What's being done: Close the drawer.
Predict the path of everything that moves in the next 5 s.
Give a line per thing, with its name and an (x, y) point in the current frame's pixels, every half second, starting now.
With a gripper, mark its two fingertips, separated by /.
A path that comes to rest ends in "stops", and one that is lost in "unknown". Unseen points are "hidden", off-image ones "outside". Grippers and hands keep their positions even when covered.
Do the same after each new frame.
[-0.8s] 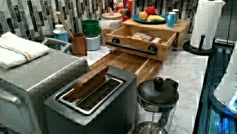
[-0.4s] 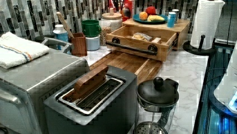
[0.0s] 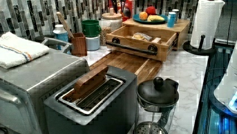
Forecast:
wooden drawer with black handle: (142, 42) (142, 42) (142, 42) (142, 42) (142, 42) (142, 42) (142, 42) (143, 41) (145, 39) (149, 36) (153, 33)
black robot gripper: (116, 12)/(122, 11) (105, 14)/(119, 12) (96, 21)/(110, 18) (101, 37)/(107, 36) (114, 51)/(116, 52) (122, 57)/(124, 57) (128, 56)/(130, 56) (130, 51)/(132, 51) (133, 48)/(134, 49) (137, 45)/(138, 45) (142, 40)/(144, 40)

